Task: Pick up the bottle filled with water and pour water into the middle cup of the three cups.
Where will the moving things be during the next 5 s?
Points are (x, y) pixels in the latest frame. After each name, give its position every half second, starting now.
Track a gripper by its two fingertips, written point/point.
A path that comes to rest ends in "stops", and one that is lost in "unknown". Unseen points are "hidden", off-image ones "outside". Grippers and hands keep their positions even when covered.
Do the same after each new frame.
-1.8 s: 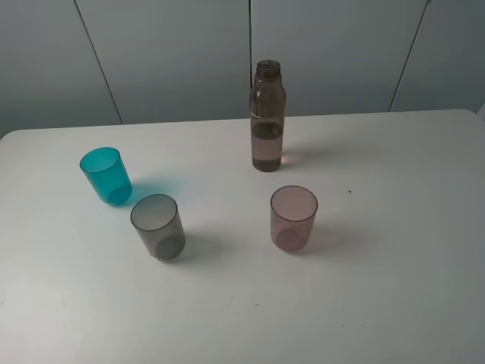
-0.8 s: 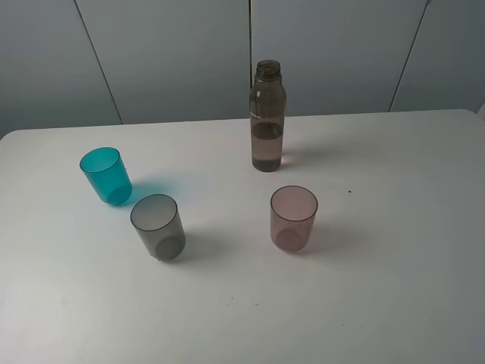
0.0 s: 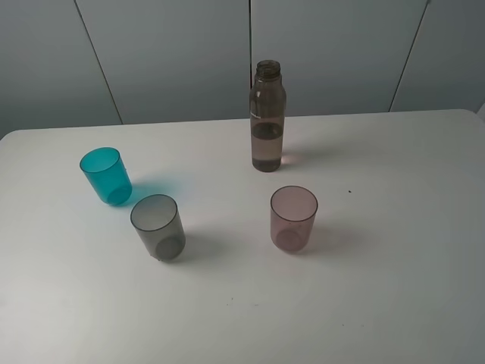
black robot gripper: outside outside (396, 96)/(395, 86) (346, 125)/(346, 119) (333, 130)/(332, 124) (324, 130)/(323, 125) (312, 132)/(327, 121) (291, 146)/(325, 126) (276, 151)/(306, 128) (262, 151)/(291, 126) (259, 149)/(288, 123)

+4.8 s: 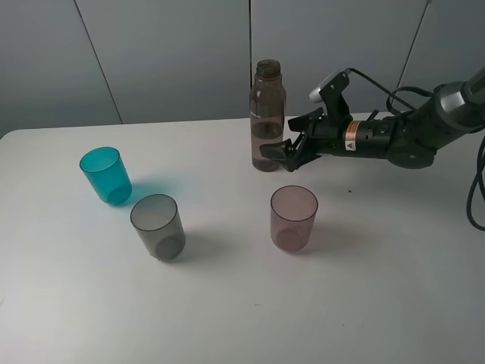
smoky brown translucent bottle: (268, 117) (268, 117) (268, 117) (268, 117) (268, 117) (266, 117) (261, 117) (257, 117) (227, 94) (194, 107) (184, 123)
black robot gripper: (260, 150)/(289, 124) (257, 147)/(287, 121) (251, 143)/(280, 119) (246, 140)/(275, 116) (236, 137)/(268, 115) (232, 134)/(262, 114) (236, 131)/(258, 116) (232, 132)/(254, 116) (202, 118)/(226, 95) (176, 135)/(198, 102) (172, 145)/(187, 104)

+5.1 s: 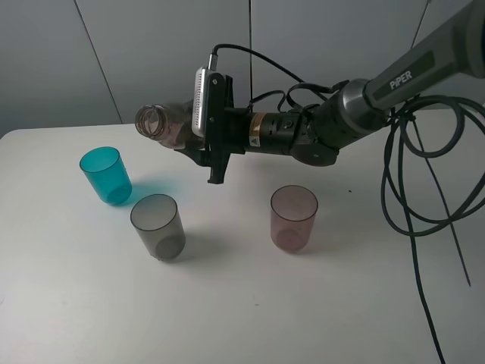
smoky brown translucent bottle: (183, 126) (177, 138) (179, 141) (182, 142) (184, 141) (185, 139) (185, 135) (183, 129) (180, 121) (174, 112) (174, 113)
black robot gripper: (171, 147)/(186, 105) (167, 157)/(165, 115) (179, 158)/(165, 115) (188, 157)/(163, 117) (194, 154)/(162, 117) (196, 152)/(162, 116) (197, 146)/(161, 112) (196, 137)/(158, 105) (193, 126)/(152, 99) (189, 114)/(144, 91) (188, 116)/(143, 91)

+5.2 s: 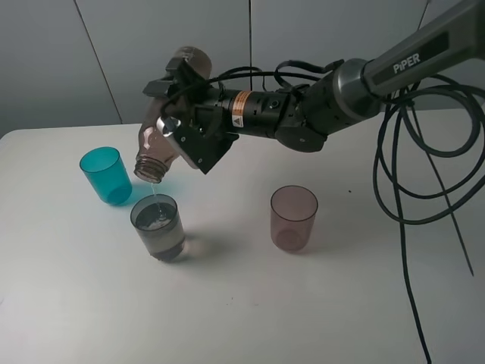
smoky brown translucent bottle: (174, 114) (164, 94) (254, 65) (333, 56) (385, 80) (377, 109) (371, 117) (368, 121) stops
black robot gripper: (187, 116)/(143, 91) (159, 120)/(170, 74) (230, 90)/(254, 56) (298, 76)/(328, 56) (350, 92)/(379, 83) (346, 118)/(376, 109) (341, 126)/(370, 117) (338, 134)/(374, 123) (350, 146)/(400, 135) (423, 98)/(439, 88) outside

